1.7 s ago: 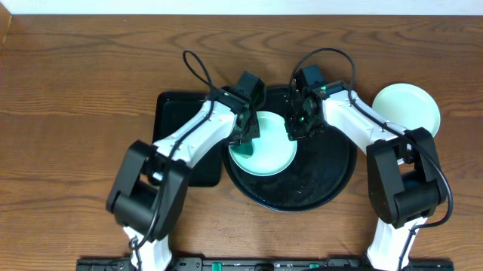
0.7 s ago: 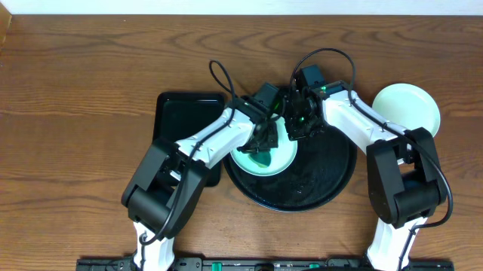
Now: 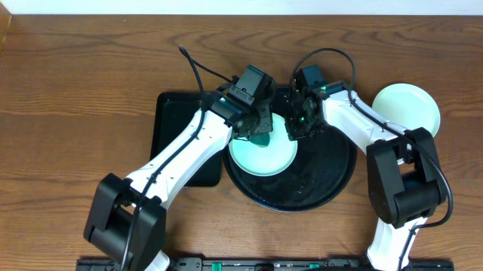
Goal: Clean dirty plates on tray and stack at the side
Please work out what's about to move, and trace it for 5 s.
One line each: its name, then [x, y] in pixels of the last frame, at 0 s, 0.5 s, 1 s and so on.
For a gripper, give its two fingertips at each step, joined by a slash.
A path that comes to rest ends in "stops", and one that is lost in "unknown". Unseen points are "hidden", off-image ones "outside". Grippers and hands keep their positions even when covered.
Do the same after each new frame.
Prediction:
green sponge: [260, 133] [261, 140] [263, 146] [259, 145] [235, 120] [240, 130] [257, 136] [266, 140] [269, 144] [266, 145] [257, 139]
robot's left gripper: [258, 123]/[260, 123] [245, 137]/[247, 137] [258, 142]/[260, 142] [267, 138]/[269, 137] [229, 116]/[231, 115] [240, 123]/[242, 122] [264, 128]/[266, 127] [268, 131]/[270, 131] [271, 135]/[273, 134] [267, 137]/[268, 137] [257, 133]/[259, 133]

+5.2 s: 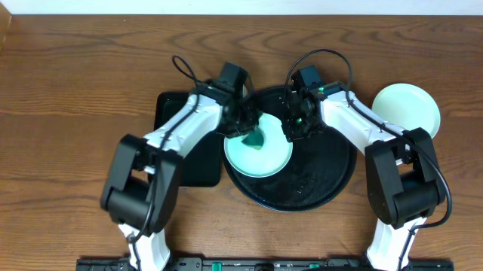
green sponge: [252, 135] [243, 141] [236, 146] [252, 148] [247, 140] [206, 134] [181, 146] [181, 154] [180, 160] stops
robot's left gripper: [253, 128]/[255, 127] [237, 130]/[239, 129] [234, 139]/[236, 138] [259, 140]/[261, 140] [256, 129]/[258, 129] [198, 127]/[200, 127] [179, 144]/[181, 144] [180, 153]/[182, 153] [178, 153]/[180, 153] [177, 157]/[181, 156] [172, 156]/[184, 154]

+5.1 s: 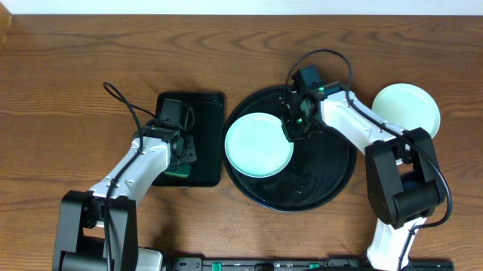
pale green plate: [259, 145] [259, 145] [259, 145] [259, 145] [259, 145] [261, 145] [264, 145] [268, 141] [268, 131] [251, 123] [223, 110]
robot's left gripper: [172, 156]/[184, 154] [167, 138]/[181, 135] [120, 141]/[142, 126] stops
robot's right gripper: [287, 137]/[289, 136] [287, 137]/[289, 136] [285, 137]/[291, 136] [284, 136]/[291, 134] [286, 134]/[288, 134] [287, 134]/[287, 134] [287, 137]/[287, 137] [301, 131]/[301, 131] [302, 130]/[302, 130] [290, 120]/[290, 120] [250, 112]/[250, 112]

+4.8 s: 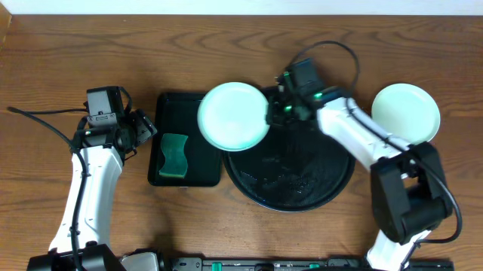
pale green plate: [234, 117] [208, 101] [198, 92] [191, 99] [186, 99] [181, 99] [183, 100] [189, 99] stops
robot's right gripper: [265, 117]/[265, 117] [238, 103]/[238, 103] [234, 94]/[234, 94] [226, 95]/[226, 95] [219, 92]/[219, 92] [206, 90]/[206, 90] [198, 89]/[198, 89] [204, 90]/[204, 90] stops

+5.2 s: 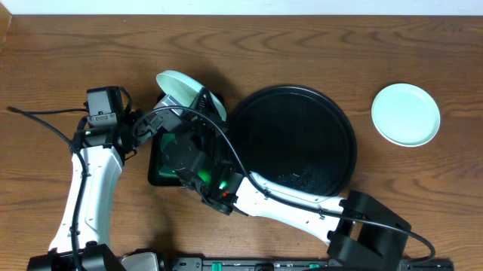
pale green plate: [192, 99] [192, 99] [192, 99] [194, 103] [196, 106] [203, 107] [213, 107] [215, 106] [214, 106] [201, 107] [226, 87]
robot's right gripper: [205, 90]/[205, 90] [205, 90]/[205, 90] [205, 90]/[205, 90] [206, 92]/[206, 92] [208, 95]/[208, 95] [215, 101]/[215, 101] [228, 98]/[228, 98] [228, 98]/[228, 98] [228, 98]/[228, 98] [222, 98]/[222, 98] [262, 75]/[262, 75]

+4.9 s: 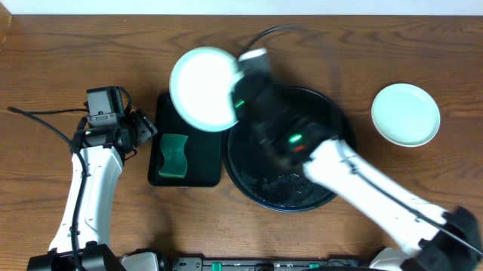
pale green plate: [210, 90] [292, 76] [380, 87] [415, 118] [415, 118] [414, 118] [414, 117] [410, 116] stops
robot's right gripper: [248, 78]/[248, 78] [333, 81]/[333, 81] [420, 104]/[420, 104] [446, 137]/[446, 137] [443, 140]/[443, 140] [440, 140]/[440, 140] [440, 139]/[440, 139] [423, 133]/[434, 148] [413, 109]/[433, 123] [326, 134]/[354, 129] [327, 137]/[361, 130]

